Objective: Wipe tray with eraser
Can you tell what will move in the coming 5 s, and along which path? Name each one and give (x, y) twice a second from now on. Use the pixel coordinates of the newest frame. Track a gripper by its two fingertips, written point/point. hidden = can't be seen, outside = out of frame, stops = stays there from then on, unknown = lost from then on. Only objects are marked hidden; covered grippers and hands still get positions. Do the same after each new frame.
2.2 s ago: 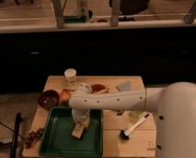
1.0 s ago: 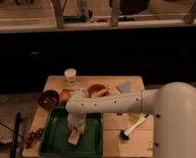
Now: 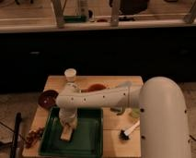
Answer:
wooden board eraser: (67, 132) (73, 137) (76, 128) (72, 132) (70, 135) (74, 129) (71, 130) (74, 135) (77, 130) (72, 130) (73, 133)
robot's right gripper: (68, 129)/(66, 128) (73, 134)/(71, 133) (76, 125)/(75, 125) (67, 127)/(66, 126) (70, 134)/(69, 133) (76, 125)/(74, 125) (67, 128)/(66, 128) (75, 132)/(74, 132) (77, 125)/(76, 125) (72, 127)/(71, 127) (74, 130)/(72, 130)

